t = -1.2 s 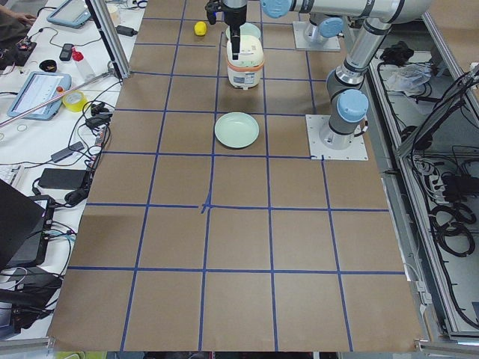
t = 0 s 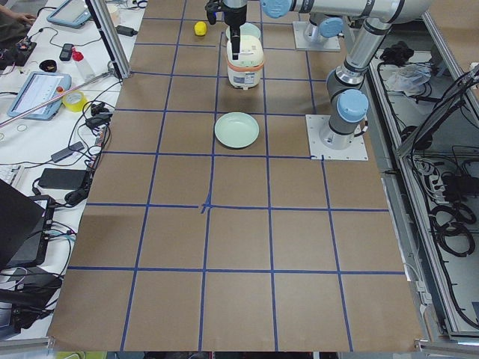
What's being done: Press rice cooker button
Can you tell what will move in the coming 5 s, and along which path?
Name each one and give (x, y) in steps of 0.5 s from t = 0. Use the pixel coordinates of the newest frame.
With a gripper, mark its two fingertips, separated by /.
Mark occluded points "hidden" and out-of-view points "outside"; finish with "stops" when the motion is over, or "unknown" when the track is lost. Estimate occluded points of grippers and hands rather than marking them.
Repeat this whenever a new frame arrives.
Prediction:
right gripper: (239, 17)/(239, 16) (240, 21)/(240, 20) (241, 25)/(241, 24) (242, 29)/(242, 27) (243, 34)/(243, 33) (244, 40)/(244, 38) (243, 36)/(243, 35) (243, 33)/(243, 31) (241, 24)/(241, 23) (240, 19)/(240, 18) (239, 17)/(239, 16)

